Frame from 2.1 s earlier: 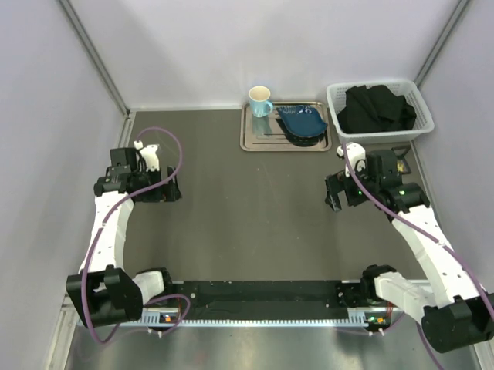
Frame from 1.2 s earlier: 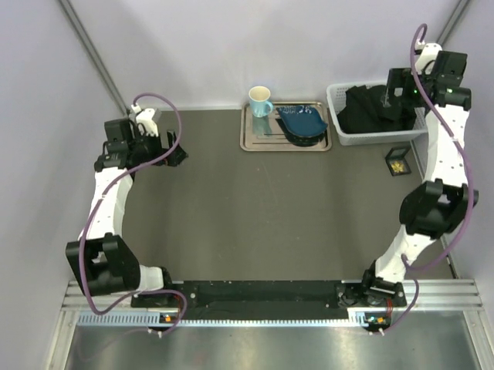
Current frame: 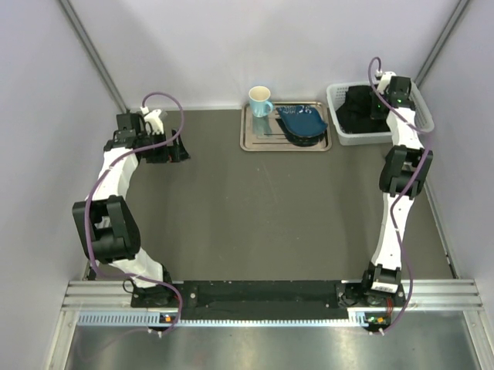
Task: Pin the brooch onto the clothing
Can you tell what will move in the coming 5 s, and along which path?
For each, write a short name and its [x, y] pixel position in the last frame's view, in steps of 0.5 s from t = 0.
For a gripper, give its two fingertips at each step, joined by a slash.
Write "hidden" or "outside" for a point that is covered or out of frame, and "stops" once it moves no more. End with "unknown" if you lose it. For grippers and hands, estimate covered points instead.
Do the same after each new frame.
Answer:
black button-up shirt: [374, 111] [351, 94] [324, 75] [287, 95] [257, 171] [252, 224] [252, 224] [254, 220] [262, 212] [262, 217] [264, 209]
robot's left gripper: [169, 158]/[189, 157] [170, 148]/[189, 147] [171, 144]/[190, 144] [168, 142]/[187, 141] [161, 148]/[180, 147] [174, 172]/[187, 183] [196, 192]/[203, 205] [188, 197]/[195, 213] [199, 188]/[204, 207] [229, 181]/[234, 198] [248, 190]/[252, 194]
robot's right gripper: [370, 114]/[371, 114] [387, 44]/[387, 44] [324, 18]/[324, 18] [279, 16]/[279, 16] [265, 128]/[265, 128] [280, 206]/[285, 180] [257, 194]/[260, 173] [244, 192]/[244, 192] [290, 162]/[290, 162] [291, 173]/[291, 173] [289, 154]/[289, 154]

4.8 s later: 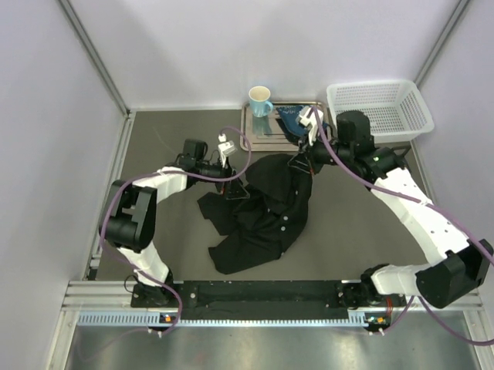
black button-up shirt: [262, 214] [269, 199] [283, 176] [243, 197] [245, 209] [269, 221] [266, 237] [266, 237] [271, 224] [277, 202] [279, 193]
robot's left gripper: [243, 184]/[250, 195] [237, 167]/[237, 167] [200, 130]/[200, 130] [196, 130]/[196, 130] [241, 121]/[241, 121] [320, 192]/[318, 211] [196, 163]/[204, 183] [207, 206]/[212, 225] [215, 221]/[215, 221] [188, 197]/[188, 197] [192, 208]/[193, 208]
robot's right gripper: [289, 162]/[289, 162] [297, 138]/[297, 138] [301, 118]/[302, 118] [268, 154]/[278, 146] [277, 158]/[289, 140] [352, 138]/[375, 127] [287, 195]/[294, 174] [293, 233]/[298, 215] [312, 220]/[312, 220] [332, 182]/[333, 181] [309, 212]/[314, 187]

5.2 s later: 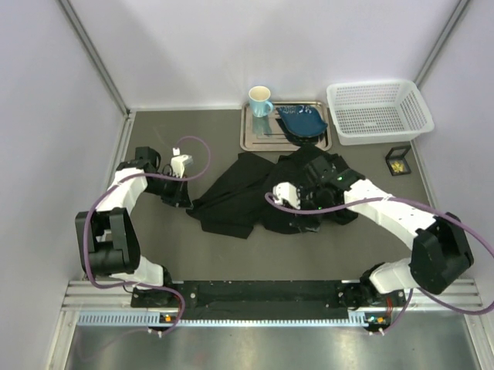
robot's left gripper: [192, 207]/[193, 207] [192, 207]/[192, 207] [193, 205]/[193, 205] [195, 216]/[200, 229] [225, 199]/[224, 219] [238, 189]/[242, 200] [236, 197]/[237, 200] [188, 195]/[188, 195] [186, 214]/[190, 226] [205, 226]/[201, 242] [203, 228]/[202, 232]
robot's right gripper: [302, 230]/[302, 208] [297, 242]/[296, 226] [298, 225]/[298, 225] [327, 181]/[327, 181] [329, 186]/[329, 186] [330, 188]/[330, 188] [331, 188]/[331, 188] [336, 187]/[336, 187] [331, 189]/[331, 189] stops

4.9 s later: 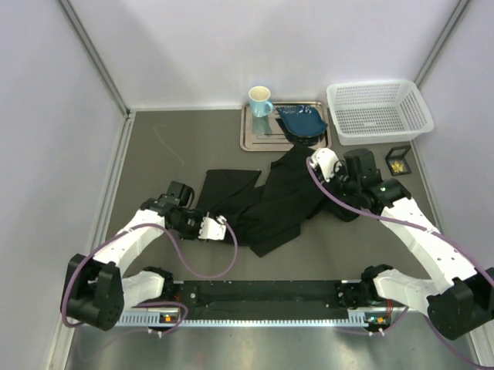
black button-up shirt: [275, 203] [287, 185] [292, 165] [289, 148] [286, 194] [264, 257] [260, 264] [260, 264] [260, 264] [260, 264] [262, 249]
robot's left gripper: [203, 228]/[202, 237] [208, 204]/[208, 204] [199, 116]/[199, 116] [170, 118]/[170, 118] [127, 145]/[127, 145] [181, 156]/[181, 156] [197, 192]/[197, 192] [191, 165]/[200, 179] [222, 187]/[220, 203] [228, 196]/[225, 208] [229, 172]/[229, 172]
robot's right gripper: [330, 188]/[330, 188] [332, 179]/[332, 179] [356, 98]/[356, 98] [392, 79]/[392, 79] [467, 113]/[467, 113] [341, 140]/[341, 140] [323, 177]/[324, 175] [317, 173]/[328, 152] [303, 188]/[301, 167] [301, 195]/[298, 182] [301, 158]/[301, 158]

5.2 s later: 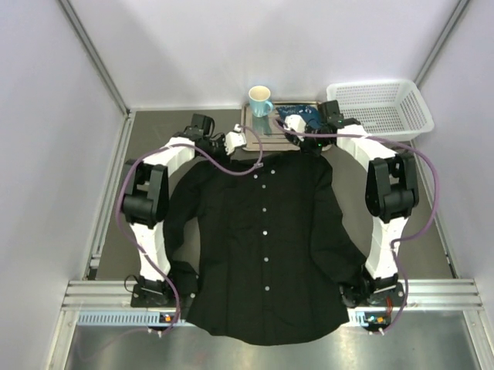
black button-up shirt: [263, 244] [263, 235] [264, 223] [263, 222] [261, 222] [262, 221] [264, 220] [266, 220] stops
robot's left gripper: [230, 163]/[230, 163] [227, 154]/[227, 154] [227, 145]/[227, 145] [213, 133]/[225, 138] [174, 161]/[189, 167] [181, 166]/[195, 172] [181, 167]/[195, 173] [179, 168]/[192, 175] [175, 177]/[190, 184] [169, 188]/[186, 194] [172, 194]/[174, 194]
robot's right gripper: [301, 153]/[301, 153] [301, 148]/[301, 148] [300, 138]/[301, 138] [301, 138]/[313, 126] [341, 197]/[355, 183] [346, 236]/[357, 228] [356, 236]/[356, 236] [400, 206]/[400, 206] [420, 204]/[420, 204] [420, 194]/[433, 188] [391, 186]/[414, 173]

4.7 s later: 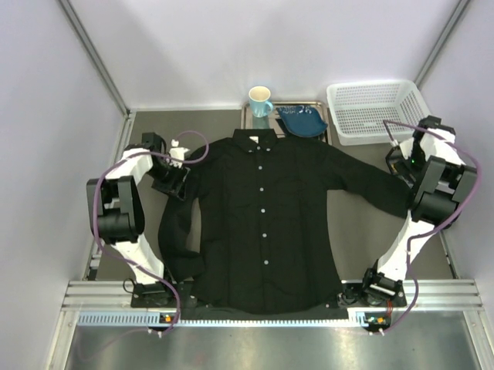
black button-up shirt: [268, 217] [268, 217] [267, 217] [267, 217] [266, 215] [263, 215] [260, 217] [259, 217] [259, 217] [258, 217] [255, 215]
robot's left gripper: [170, 195]/[184, 199] [172, 179]/[172, 179] [145, 177]/[164, 182] [150, 231]/[166, 233] [138, 221]/[138, 221] [83, 217]/[83, 217] [75, 227]/[79, 228] [135, 179]/[150, 185] [170, 167]/[181, 171] [173, 168]/[173, 168] [165, 162]/[169, 163]
robot's right gripper: [415, 194]/[434, 185] [370, 181]/[391, 168] [334, 183]/[351, 171] [330, 188]/[347, 178] [330, 191]/[347, 182] [330, 186]/[347, 176] [328, 187]/[345, 178] [320, 196]/[333, 185] [314, 214]/[320, 205] [310, 219]/[315, 211] [300, 218]/[307, 209]

